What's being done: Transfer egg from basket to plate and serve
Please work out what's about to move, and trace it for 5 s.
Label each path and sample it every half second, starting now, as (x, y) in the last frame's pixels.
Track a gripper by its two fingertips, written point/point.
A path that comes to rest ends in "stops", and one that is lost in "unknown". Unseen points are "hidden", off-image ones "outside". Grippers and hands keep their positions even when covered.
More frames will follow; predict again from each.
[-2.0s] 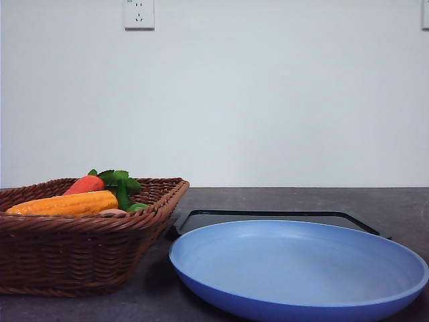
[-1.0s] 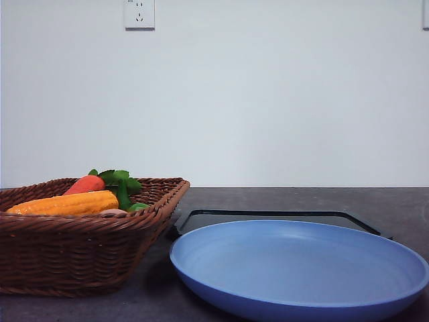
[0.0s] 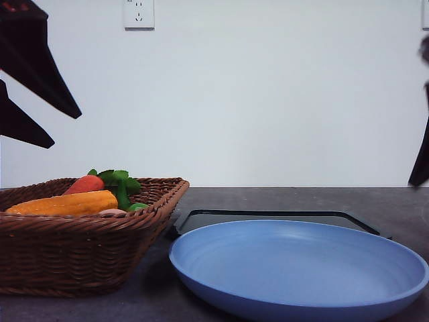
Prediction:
brown egg: (112, 229) (112, 229) (112, 229) (112, 229) (112, 229) (110, 229) (106, 228) (101, 227) (187, 107) (273, 148) (274, 170)
blue plate: (299, 270) (299, 270) (307, 266) (340, 219) (345, 220) (345, 220) (345, 221) (345, 221) (342, 219) (331, 208) (331, 206)
left gripper: (79, 115)/(52, 145) (82, 112)/(54, 143) (85, 111)/(56, 144) (121, 146)/(70, 182) (133, 223)/(82, 229) (130, 225)/(86, 230) (125, 226)/(86, 230) (120, 224)/(82, 228) (204, 89)/(165, 113) (296, 135)/(253, 142) (304, 172)/(257, 169)
right gripper: (412, 184)/(428, 191) (371, 252)/(395, 263) (387, 248)/(395, 258) (424, 202)/(428, 212) (428, 200)/(428, 210) (428, 200)/(428, 210) (428, 200)/(428, 210) (428, 200)/(428, 210) (428, 200)/(428, 210) (420, 197)/(428, 207) (420, 198)/(428, 208)

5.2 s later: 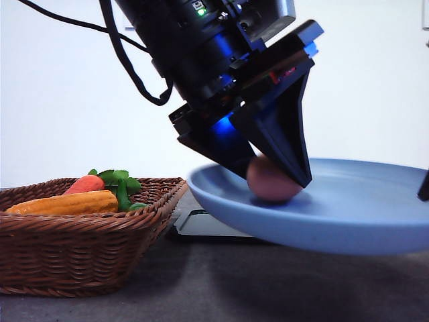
brown egg: (275, 178) (271, 205) (302, 198) (268, 206) (260, 210) (260, 210) (249, 209) (241, 208) stops
blue plate: (331, 206) (330, 218) (304, 202) (287, 210) (288, 215) stops
left gripper: (307, 184)/(258, 178) (231, 0)/(220, 9) outside outside outside outside (78, 85)/(73, 88) (32, 85)/(28, 90) (14, 66)/(10, 71) outside outside
right gripper: (420, 198)/(428, 208) (415, 213)/(422, 222) (367, 200)/(374, 205) (341, 205)/(351, 211) (353, 184)/(374, 195) (387, 136)/(402, 146) (378, 120)/(383, 125) (369, 122)/(373, 127) (364, 114)/(367, 120) (363, 111)/(365, 117) (363, 111)/(365, 117)

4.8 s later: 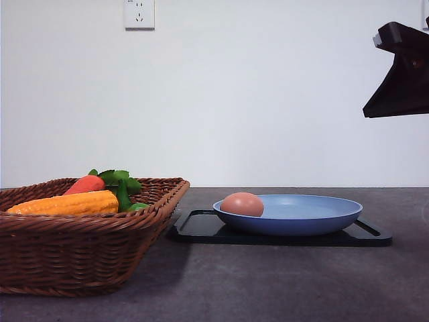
right gripper: (363, 111)/(365, 117) (363, 111)/(365, 117) (374, 98)/(376, 104) (418, 47)/(421, 52) outside outside outside outside outside outside outside

